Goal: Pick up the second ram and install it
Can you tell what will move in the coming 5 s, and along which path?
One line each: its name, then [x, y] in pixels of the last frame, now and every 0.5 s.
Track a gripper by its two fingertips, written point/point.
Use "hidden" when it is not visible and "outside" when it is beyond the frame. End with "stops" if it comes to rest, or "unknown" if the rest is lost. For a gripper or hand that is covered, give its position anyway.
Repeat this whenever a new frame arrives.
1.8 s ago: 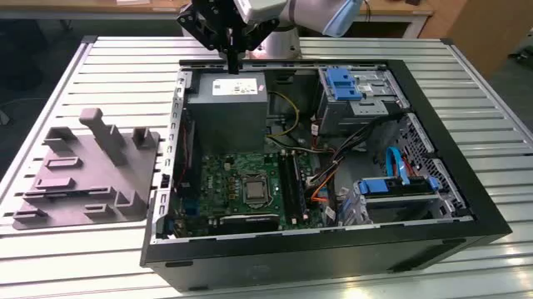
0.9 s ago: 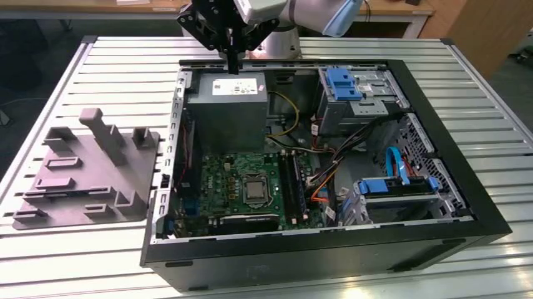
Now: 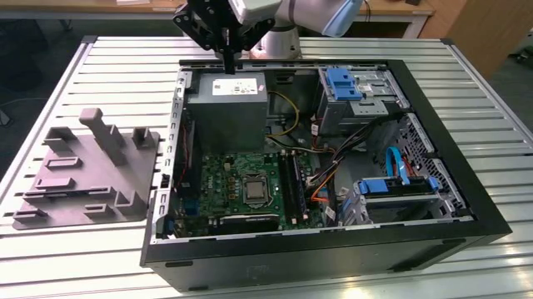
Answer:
gripper: [231, 76]/[231, 76] [223, 76]/[223, 76] [215, 76]/[214, 76] [204, 77]/[204, 77] [193, 77]/[193, 77] [182, 77]/[181, 77] [169, 78]/[169, 78] [156, 78]/[156, 78] [143, 78]/[143, 78] [130, 79]/[130, 79] [117, 79]/[117, 79]

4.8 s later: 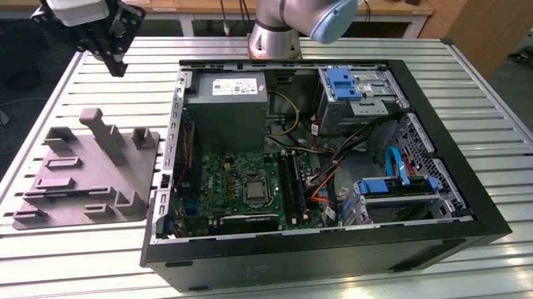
gripper: [123, 79]/[122, 79] [109, 79]/[109, 79] [96, 80]/[96, 80] [85, 81]/[85, 81] [77, 83]/[77, 83] [68, 86]/[68, 86] [61, 91]/[61, 91] [55, 97]/[55, 97] [49, 104]/[49, 104] [46, 111]/[46, 111] [44, 117]/[43, 117]

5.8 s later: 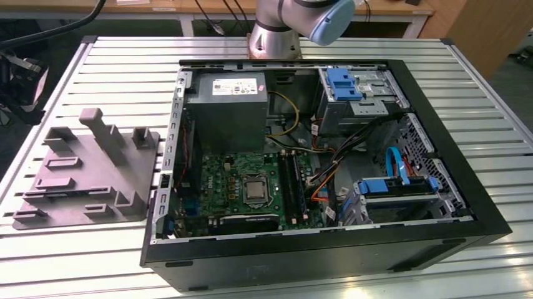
gripper: [40, 127]/[40, 127] [38, 133]/[38, 133] [37, 139]/[37, 139] [38, 145]/[38, 145] [40, 151]/[40, 151] [42, 155]/[42, 155] [43, 158]/[43, 158] [43, 161]/[43, 161] stops

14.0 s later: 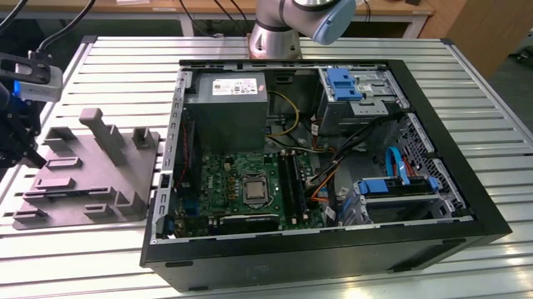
gripper: [41, 171]/[41, 171] [41, 172]/[41, 172] [42, 172]/[42, 172] [48, 175]/[48, 175] [51, 178]/[51, 178] [53, 180]/[53, 180] [55, 182]/[55, 182] [58, 184]/[58, 184] [60, 186]/[59, 186] stops

